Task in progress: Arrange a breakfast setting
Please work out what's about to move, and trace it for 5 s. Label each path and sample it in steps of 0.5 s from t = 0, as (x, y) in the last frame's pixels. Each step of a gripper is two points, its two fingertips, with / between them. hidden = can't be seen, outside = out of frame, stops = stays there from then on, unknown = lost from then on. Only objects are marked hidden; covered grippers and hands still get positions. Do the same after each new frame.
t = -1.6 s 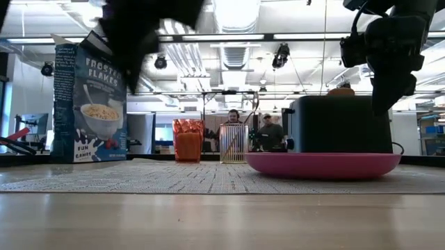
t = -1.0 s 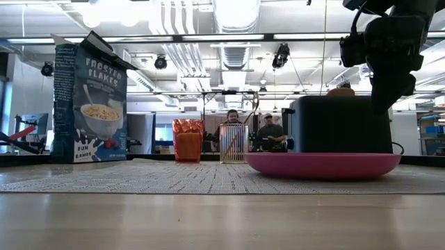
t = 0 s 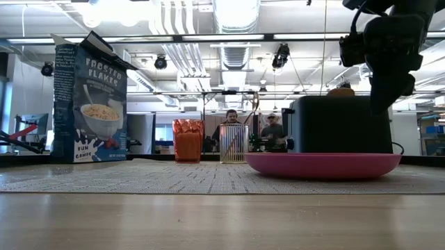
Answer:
orange-red bowl: hidden hidden hidden (29, 89) (94, 112) (160, 136) (184, 144) (181, 143) stops
pink plate: (323, 165) (323, 165) (323, 165) (323, 165) (325, 165) (327, 165) (334, 166) (341, 166) stops
grey woven placemat: (241, 176) (241, 176) (241, 176) (242, 176) (244, 176) (247, 175) stops
robot's left gripper: outside outside outside (22, 61)/(22, 61) (144, 110)/(144, 110) (174, 140)/(174, 140) (188, 132)/(188, 132) (175, 131)/(175, 131) (188, 95)/(186, 90) (150, 78)/(144, 74) (161, 144)/(161, 144)

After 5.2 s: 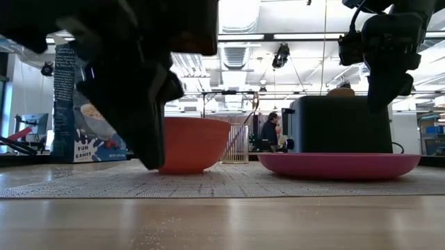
orange-red bowl: (180, 144) (176, 144) (156, 144) (132, 143) (124, 142) stops
pink plate: (339, 166) (335, 166) (314, 168) (297, 169) stops
grey woven placemat: (248, 178) (245, 179) (232, 181) (220, 184) stops
robot's left gripper: (159, 166)/(159, 166) (128, 196)/(128, 197) (61, 197)/(60, 198) (5, 202)/(4, 202) (18, 194)/(17, 194) (95, 87)/(94, 86) (121, 90)/(109, 93) (154, 101)/(150, 101) (189, 95)/(187, 95) (185, 108)/(186, 111) (187, 124)/(189, 127)

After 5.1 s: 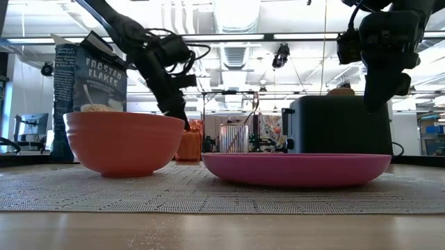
orange translucent glass: (188, 140) (182, 140) (188, 125) (197, 119) (207, 114) (206, 116) (208, 122) (208, 128) (207, 131) (205, 134) (204, 135)
robot's left gripper: (188, 127)/(189, 130) (186, 130)/(187, 131) (192, 113)/(192, 113) (197, 97)/(197, 97) (203, 96)/(203, 96) (203, 97)/(203, 97) (207, 94)/(207, 94) (205, 110)/(205, 110) (203, 114)/(202, 114) (203, 114)/(202, 114) (204, 119)/(203, 119)

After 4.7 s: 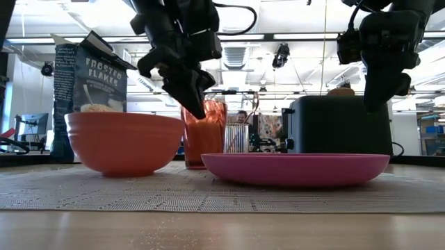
robot's left gripper: (203, 118)/(202, 118) (204, 119)/(203, 119) (212, 110)/(210, 108) (196, 88)/(192, 84) (177, 60)/(174, 56) (166, 63)/(166, 58) (149, 76)/(155, 69) (87, 86)/(100, 82) (53, 87)/(74, 88) (36, 94)/(60, 98) (40, 92)/(64, 96)

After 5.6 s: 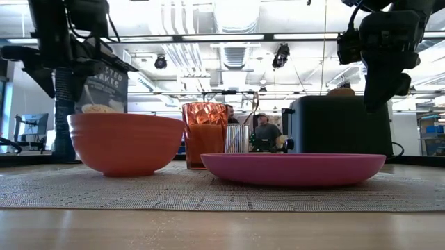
blue Frosted Flakes cereal box: (91, 103) (94, 104) (97, 104) (99, 104) (100, 104) (100, 104) (99, 104) (100, 104) (101, 104) stops
robot's left gripper: (54, 97)/(76, 101) (62, 110)/(84, 112) (70, 113)/(93, 113) (66, 113)/(90, 112) (63, 123)/(88, 123) (66, 121)/(94, 121) (71, 123)/(98, 124) (81, 130)/(107, 129) (87, 126)/(110, 127) (93, 127)/(110, 128) (96, 126)/(109, 128)

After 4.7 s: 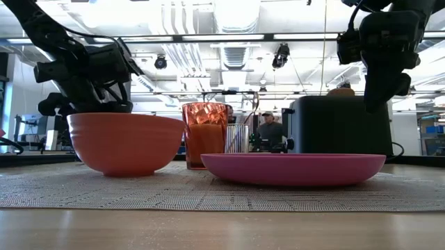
blue Frosted Flakes cereal box: (104, 104) (112, 97) (126, 80) (121, 65) (100, 50) (80, 37) (63, 30) (45, 23) (33, 17) (42, 17) (52, 17)
robot's left gripper: (93, 126)/(112, 128) (97, 126)/(111, 128) (114, 97)/(124, 102) (103, 67)/(110, 68) (72, 37)/(79, 29) (34, 12)/outside outside outside outside outside outside

